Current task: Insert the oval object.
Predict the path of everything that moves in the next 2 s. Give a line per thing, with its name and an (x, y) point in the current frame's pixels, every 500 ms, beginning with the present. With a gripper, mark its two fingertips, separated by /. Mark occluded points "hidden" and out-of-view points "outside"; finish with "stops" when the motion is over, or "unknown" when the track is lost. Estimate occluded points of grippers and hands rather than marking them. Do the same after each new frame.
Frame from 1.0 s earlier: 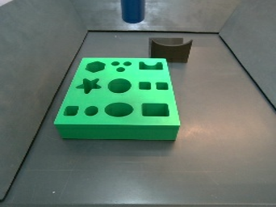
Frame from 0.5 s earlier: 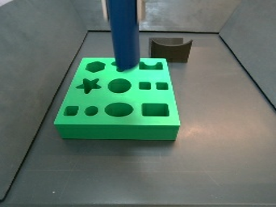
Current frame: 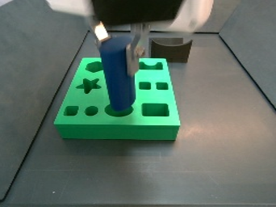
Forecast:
blue oval peg: (119, 73) (119, 85) (118, 86) (118, 93) (117, 99)
robot gripper: (103, 65)/(132, 74) (109, 73)/(128, 87) (112, 75)/(125, 91) (114, 82)/(121, 99) (116, 89)/(118, 107)

